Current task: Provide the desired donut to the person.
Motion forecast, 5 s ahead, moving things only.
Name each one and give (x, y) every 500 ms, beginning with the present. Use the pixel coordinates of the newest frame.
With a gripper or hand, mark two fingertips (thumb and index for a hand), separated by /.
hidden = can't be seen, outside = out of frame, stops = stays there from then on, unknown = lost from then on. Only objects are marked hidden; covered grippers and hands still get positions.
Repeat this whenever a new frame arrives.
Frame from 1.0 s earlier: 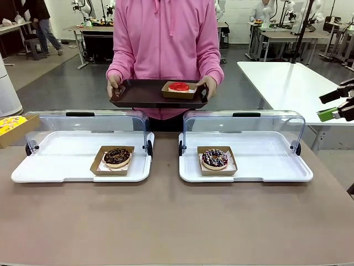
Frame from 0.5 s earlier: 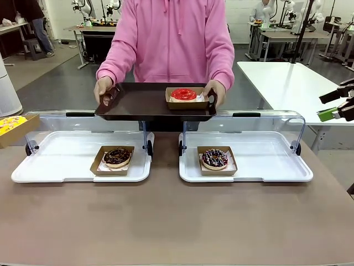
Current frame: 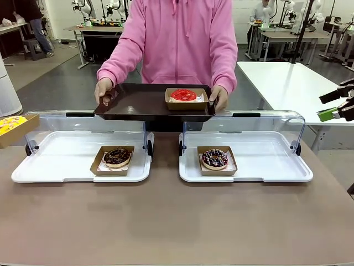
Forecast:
yellow donut in cardboard box: (7, 131) (7, 131) (7, 131) (40, 110) (81, 95) (111, 95) (141, 95) (141, 98) (141, 98) (140, 98) (137, 94)
red donut in cardboard box: (186, 99) (186, 99) (186, 99) (186, 99) (186, 99) (186, 99) (186, 99) (186, 99) (186, 99) (185, 98) (181, 94)
hand on the right: (211, 100)/(215, 109) (211, 100)/(215, 109) (210, 100)/(215, 110) (210, 100)/(215, 110) (210, 100)/(215, 110) (210, 100)/(215, 110) (210, 100)/(215, 110) (210, 100)/(215, 110) (210, 100)/(215, 110) (209, 100)/(214, 109) (204, 96)/(208, 103)
robot's left gripper: outside outside outside outside (77, 92)/(77, 91) (120, 97)/(120, 97) (126, 104)/(126, 104) (124, 112)/(129, 99) (122, 108)/(128, 91) (117, 107)/(124, 90) (115, 110)/(123, 93)

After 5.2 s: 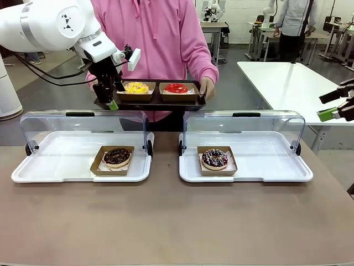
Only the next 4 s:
yellow donut in cardboard box: (136, 91) (183, 84) (231, 86) (278, 95) hidden (301, 103) stops
red donut in cardboard box: (179, 91) (214, 79) (238, 78) (265, 85) hidden (288, 93) stops
dark brown serving tray: (150, 95) (198, 86) (237, 86) (275, 93) (295, 100) stops
hand on the left: (97, 89)/(98, 99) (158, 86)/(162, 97) (229, 94)/(227, 100) (290, 103)/(284, 108) (318, 112)/(311, 117) (310, 113)/(304, 117) (214, 129)/(210, 135) (189, 132)/(184, 138) (211, 136)/(206, 142)
hand on the right: (201, 93)/(205, 100) (231, 76)/(236, 81) (244, 71)/(247, 75) (261, 76)/(261, 80) outside outside outside (242, 107)/(246, 106) outside
robot's left gripper: (116, 109)/(123, 92) (117, 108)/(124, 91) (117, 108)/(124, 91) (102, 105)/(111, 91) (10, 93)/(24, 83) outside/(1, 102) outside outside outside

